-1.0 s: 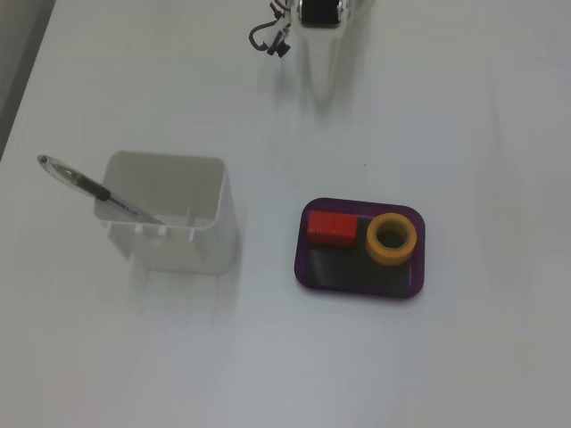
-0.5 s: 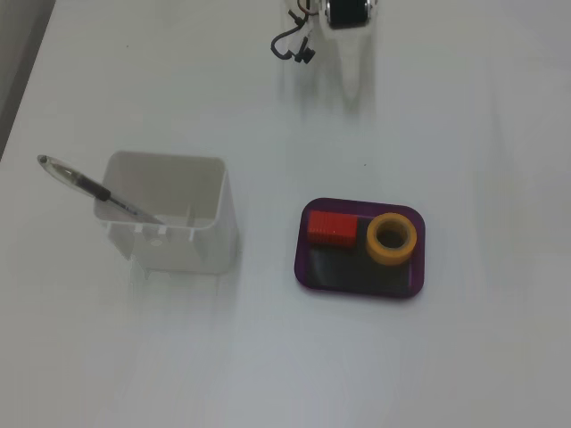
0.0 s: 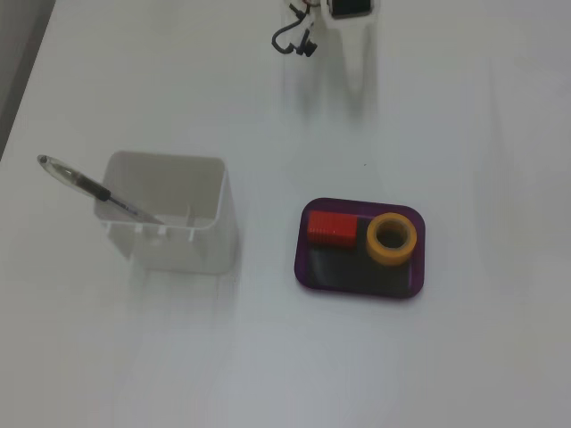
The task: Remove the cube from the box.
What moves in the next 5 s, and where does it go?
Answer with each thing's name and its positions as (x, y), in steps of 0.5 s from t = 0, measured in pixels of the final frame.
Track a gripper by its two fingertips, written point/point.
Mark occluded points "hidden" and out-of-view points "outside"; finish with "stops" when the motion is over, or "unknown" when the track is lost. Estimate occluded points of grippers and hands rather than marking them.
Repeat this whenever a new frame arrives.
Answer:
red block: (332, 229) (332, 229) (332, 229) (332, 229) (332, 233) (333, 236) (333, 236) (336, 233) (340, 177) (340, 109) (335, 124)
gripper: (355, 85)/(355, 85) (360, 64)/(361, 65) (367, 117)/(371, 134) (368, 180)/(371, 202) (342, 210)/(341, 233) (342, 221)/(341, 243) (342, 228)/(341, 251) (340, 231)/(340, 239) (348, 202)/(348, 207) (344, 111)/(344, 117) (338, 129)/(338, 134)

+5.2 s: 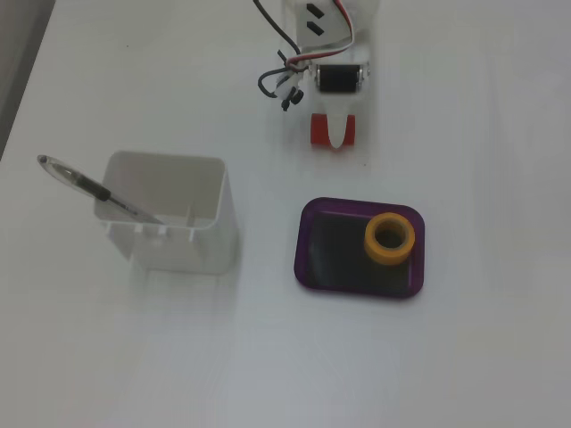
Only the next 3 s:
red block: (333, 130) (333, 136) (334, 142) stops
gripper: (337, 135)/(337, 139) (336, 137)/(336, 143) (340, 131)/(340, 142) (353, 72)/(353, 74) (344, 100)/(345, 105) stops

